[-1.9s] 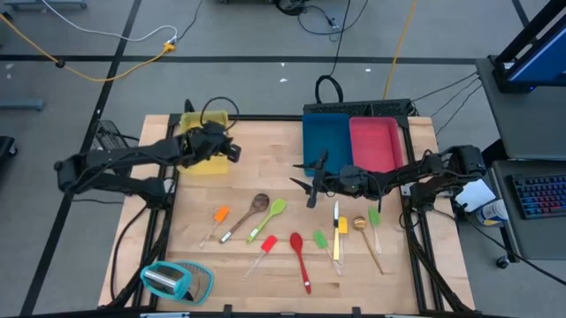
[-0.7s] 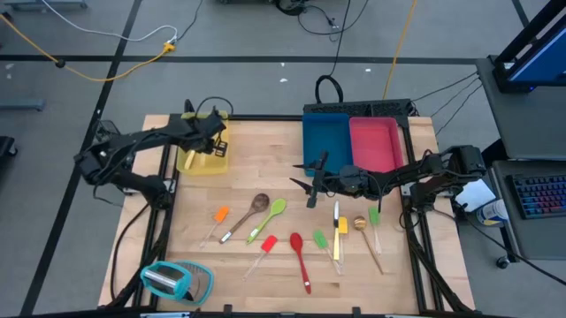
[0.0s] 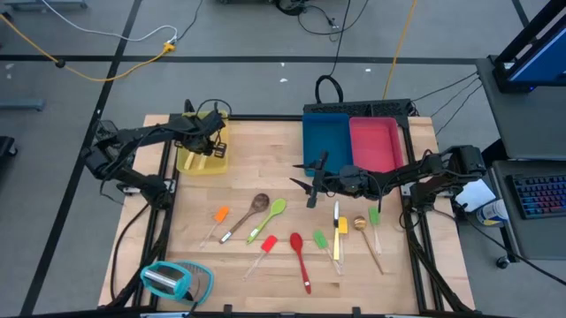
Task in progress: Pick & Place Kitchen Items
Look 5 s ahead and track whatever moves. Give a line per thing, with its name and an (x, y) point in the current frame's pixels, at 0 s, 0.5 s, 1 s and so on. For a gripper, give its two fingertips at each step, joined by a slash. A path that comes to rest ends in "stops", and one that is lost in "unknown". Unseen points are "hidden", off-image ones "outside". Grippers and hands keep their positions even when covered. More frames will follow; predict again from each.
robot's left gripper: (201, 150)/(205, 151) (204, 148)/(207, 149) (206, 147)/(209, 147) (208, 146)/(211, 147) (210, 144)/(213, 145) (215, 141)/(218, 142) (240, 146)/(243, 148) (243, 152)/(245, 154) (243, 151)/(245, 153) (244, 147)/(246, 149) (244, 146)/(247, 149)
robot's right gripper: (290, 177)/(293, 166) (290, 177)/(293, 166) (290, 177)/(293, 166) (290, 177)/(293, 166) (290, 177)/(293, 166) (290, 177)/(293, 166) (290, 176)/(293, 164) (294, 187)/(296, 176) (324, 203)/(325, 195) (337, 213)/(341, 208) (333, 216)/(338, 212)

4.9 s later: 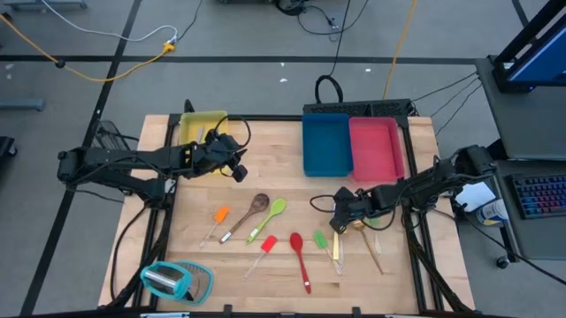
knife with yellow handle: (336, 231) (331, 230) (328, 226) hidden hidden hidden hidden hidden hidden (292, 175) (283, 174)
yellow spatula: (342, 238) (342, 238) (342, 238) hidden (349, 217) stops
robot's left gripper: (245, 146)/(247, 149) (244, 146)/(247, 149) (244, 146)/(246, 149) (244, 146)/(246, 149) (244, 146)/(247, 149) (252, 151)/(255, 154) (289, 169)/(290, 173) (294, 173)/(295, 179) stops
robot's right gripper: (335, 216)/(339, 211) (326, 216)/(330, 210) (317, 208)/(317, 206) (310, 203)/(310, 202) (307, 190)/(307, 190) (304, 178)/(304, 178) (302, 173)/(302, 173) (299, 165)/(299, 165) (299, 169)/(299, 169) (289, 176)/(289, 175) (275, 182)/(275, 181)

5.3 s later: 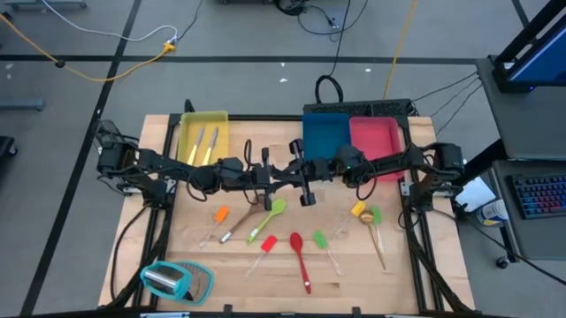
knife with yellow handle: (278, 174) (278, 174) (265, 162) (230, 136) (207, 125) (202, 142) (202, 147) stops
robot's left gripper: (296, 174)/(296, 177) (293, 172)/(294, 174) (280, 162)/(281, 165) (236, 143)/(238, 144) (204, 142)/(206, 143) (194, 155)/(197, 155) stops
robot's right gripper: (275, 180)/(275, 179) (273, 181)/(272, 178) (298, 185)/(296, 177) (317, 188)/(315, 180) stops

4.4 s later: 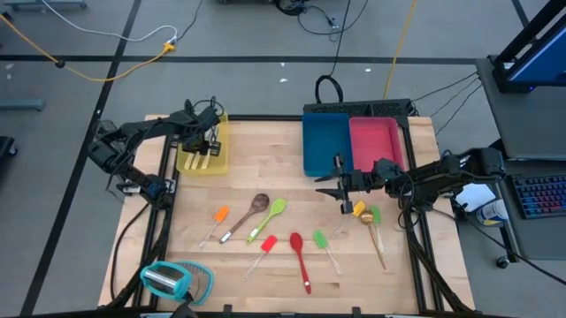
robot's left gripper: (194, 153)/(199, 154) (194, 153)/(199, 154) (194, 152)/(200, 153) (197, 149)/(203, 150) (223, 139)/(228, 141) (249, 169)/(252, 174) (266, 164)/(268, 170) (259, 175)/(262, 180) (246, 203)/(248, 209) (241, 213)/(243, 218) (240, 217)/(243, 221)

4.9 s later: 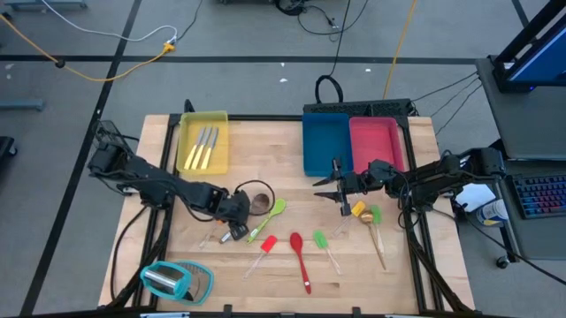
dark wooden spoon: (246, 216) (248, 214) (250, 212) (264, 201) (285, 183) (291, 176) (292, 175) (293, 177) (294, 176) (299, 173) (324, 144)
robot's left gripper: (241, 215)/(243, 220) (239, 217)/(242, 222) (242, 215)/(243, 217) (268, 201)/(269, 202) (288, 179)/(288, 181) (300, 170)/(300, 172) stops
robot's right gripper: (314, 193)/(312, 186) (314, 193)/(312, 186) (314, 193)/(313, 186) (314, 192)/(313, 185) (314, 192)/(312, 185) (312, 178)/(313, 171) (290, 182)/(290, 175) (285, 179)/(285, 176) (285, 180)/(285, 178) (290, 177)/(290, 175) (318, 145)/(320, 144)

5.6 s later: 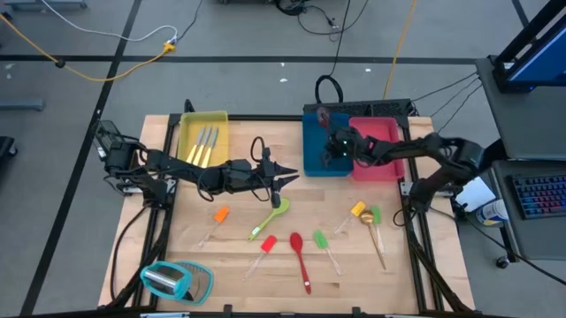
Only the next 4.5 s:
dark wooden spoon: (328, 133) (323, 136) (321, 140) (320, 144) stops
robot's left gripper: (297, 171)/(299, 175) (297, 171)/(298, 175) (297, 171)/(298, 176) (297, 172)/(298, 177) (296, 174)/(297, 178) (291, 179)/(292, 183) (276, 205)/(277, 208) (269, 215)/(270, 219) (266, 206)/(269, 217) (265, 212)/(268, 223)
robot's right gripper: (324, 147)/(325, 146) (323, 149)/(325, 148) (321, 148)/(324, 146) (318, 144)/(322, 141) (312, 140)/(317, 136) (302, 154)/(306, 147) (298, 170)/(300, 162) (296, 167)/(298, 159) (295, 162)/(296, 154) (294, 162)/(296, 153)

